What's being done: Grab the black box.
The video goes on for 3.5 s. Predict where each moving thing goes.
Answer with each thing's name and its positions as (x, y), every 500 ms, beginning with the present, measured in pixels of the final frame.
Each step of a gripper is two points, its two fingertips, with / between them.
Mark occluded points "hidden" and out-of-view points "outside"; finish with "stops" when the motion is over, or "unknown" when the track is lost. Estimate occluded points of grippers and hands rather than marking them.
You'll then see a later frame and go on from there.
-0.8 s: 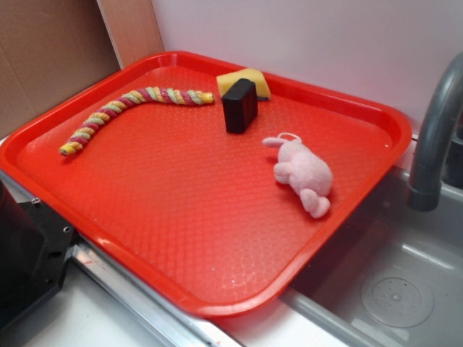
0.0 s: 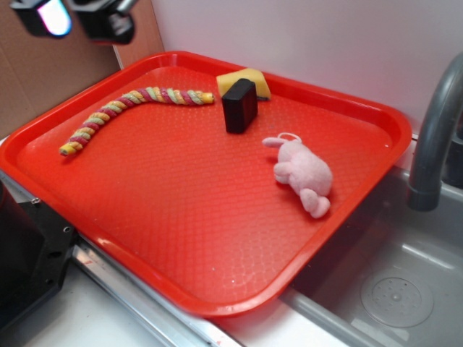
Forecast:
black box: (240, 106) (240, 106) (240, 106) (240, 106) (240, 106) (250, 106) (234, 82) hidden
robot's right gripper: (69, 31)/(121, 33) (118, 48)/(170, 34) (137, 64)/(190, 54) (202, 94)/(253, 97) (211, 101)/(260, 108) (238, 119)/(274, 124) (226, 99)/(259, 102) (141, 9)/(171, 11)

